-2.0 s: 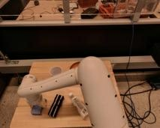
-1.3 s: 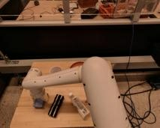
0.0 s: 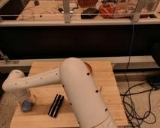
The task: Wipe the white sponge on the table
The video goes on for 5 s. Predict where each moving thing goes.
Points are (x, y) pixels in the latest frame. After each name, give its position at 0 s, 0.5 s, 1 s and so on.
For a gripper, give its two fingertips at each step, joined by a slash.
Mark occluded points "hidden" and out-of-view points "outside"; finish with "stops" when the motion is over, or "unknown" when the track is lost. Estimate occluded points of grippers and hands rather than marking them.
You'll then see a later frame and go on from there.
blue-gray sponge: (26, 106) (25, 112) (27, 117) (30, 120) (36, 117) (41, 112) (40, 104) (33, 103) (27, 104) (23, 110) (23, 117)
robot's right gripper: (34, 102)/(21, 105) (31, 107)/(18, 111) (35, 112)/(21, 117) (39, 114)/(25, 119) (45, 112)/(31, 115) (49, 107)/(37, 109) (48, 100)/(36, 102) (42, 97)/(29, 100) (34, 99)/(21, 103) (30, 106)/(16, 111) (30, 112)/(16, 119)

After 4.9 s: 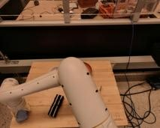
blue-gray sponge: (22, 116) (26, 122) (32, 124) (40, 118) (42, 112) (36, 108) (30, 104) (22, 109) (22, 118) (30, 123) (34, 116)
robot's right gripper: (30, 111)/(16, 117) (34, 116)/(20, 123) (41, 119)/(26, 125) (49, 113)/(36, 117) (52, 105)/(39, 107) (46, 100)/(33, 103) (38, 98)/(25, 101) (29, 103)/(17, 108) (29, 112)/(16, 119) (37, 116)/(25, 122) (45, 116)/(32, 120)

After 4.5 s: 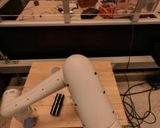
blue-gray sponge: (30, 123) (34, 116) (39, 110) (38, 106) (31, 105) (28, 108) (29, 116) (31, 123) (39, 120) (44, 112) (41, 105)
black bar with white stripes: (58, 105) (58, 105) (58, 105) (58, 105) (58, 105) (58, 105) (58, 105) (58, 105) (58, 104) (59, 103) (60, 102)
robot's right gripper: (37, 116)/(25, 122) (45, 116)/(32, 120) (48, 106)/(36, 109) (48, 100)/(37, 102) (38, 99)/(27, 102) (30, 104)/(18, 109) (32, 113)/(19, 119) (36, 118)/(23, 124) (49, 116)/(36, 119) (53, 106)/(42, 108) (47, 100)/(36, 102)

